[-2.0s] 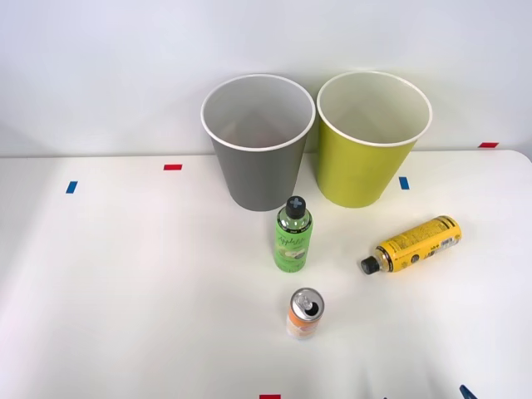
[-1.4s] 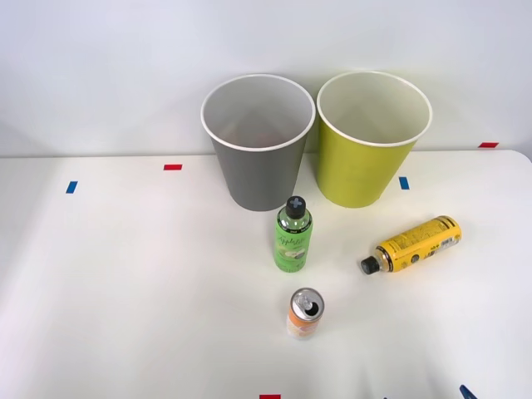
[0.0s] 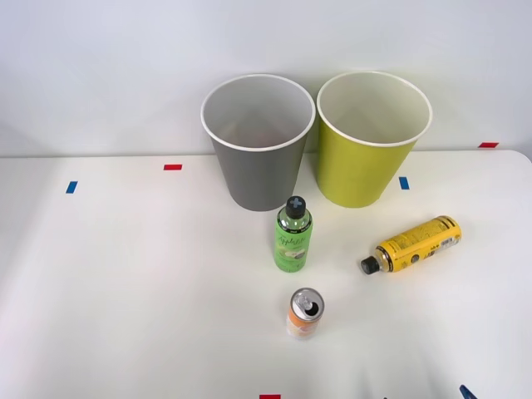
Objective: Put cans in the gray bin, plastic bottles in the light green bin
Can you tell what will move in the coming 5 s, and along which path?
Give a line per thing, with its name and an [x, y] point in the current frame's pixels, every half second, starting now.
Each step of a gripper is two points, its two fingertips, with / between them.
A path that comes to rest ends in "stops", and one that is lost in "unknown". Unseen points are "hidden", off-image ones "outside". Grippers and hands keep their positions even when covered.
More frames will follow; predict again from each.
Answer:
robot's right gripper: outside/[460, 391] outside/[460, 391] outside/[460, 391] [387, 384]/[455, 372] [415, 349]/[484, 335] [418, 329]/[483, 311] [412, 294]/[468, 266] [407, 296]/[456, 264] [422, 292]/[450, 236] [442, 294]/[436, 234] [436, 294]/[419, 236]

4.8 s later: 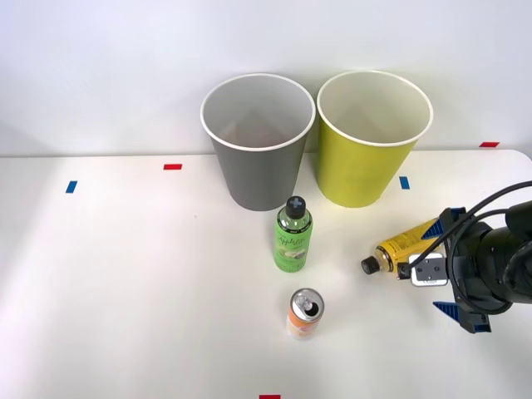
yellow plastic bottle: [414, 245] [414, 245] [414, 245] [414, 245] [414, 246] [417, 251] [407, 251] [393, 238] [377, 217] [370, 175] [356, 127]
robot's right gripper: [437, 301]/[425, 241] [428, 284]/[410, 230] [414, 280]/[393, 230] [409, 276]/[391, 228] [407, 279]/[388, 232] [402, 265]/[394, 245] [388, 261]/[386, 253] [373, 247]/[373, 238] [354, 214]/[356, 205] [347, 170]/[351, 162] [340, 127]/[345, 119]

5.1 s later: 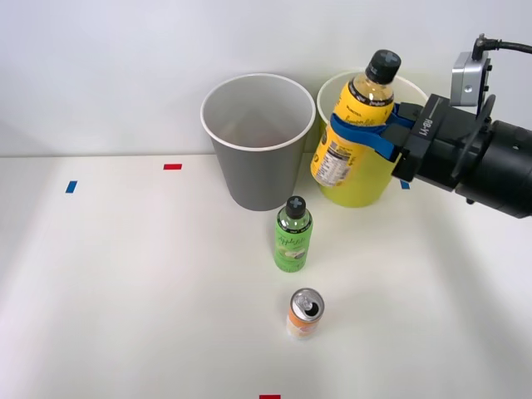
yellow plastic bottle: [354, 121] [306, 56] [278, 50] [251, 54] [239, 74] [244, 137] [248, 147] [251, 158] [254, 165] stops
robot's right gripper: [336, 116]/[342, 109] [291, 36]/[299, 32] [263, 27]/[271, 23] [233, 39]/[241, 34] [221, 39]/[231, 34] [204, 53]/[249, 27] [227, 61]/[271, 32] [280, 82]/[321, 51] [343, 100]/[389, 80] [403, 129]/[458, 117] [439, 162]/[502, 154]

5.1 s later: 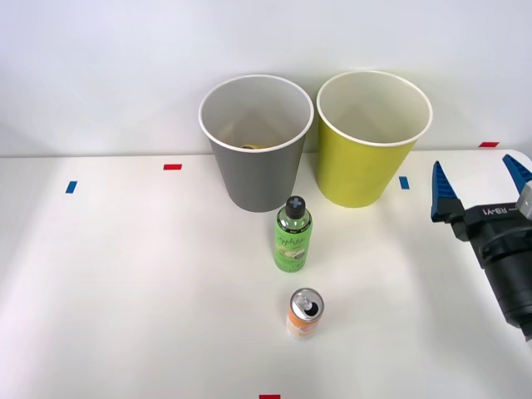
robot's right gripper: [441, 165]/[505, 160] [450, 188]/[517, 188] [454, 201]/[524, 199] [456, 216]/[528, 215] [461, 227]/outside [456, 248]/[523, 253] [439, 280]/[501, 282] [435, 317]/[500, 309] [444, 368]/[514, 361] [435, 392]/[506, 386] [435, 392]/[505, 385]

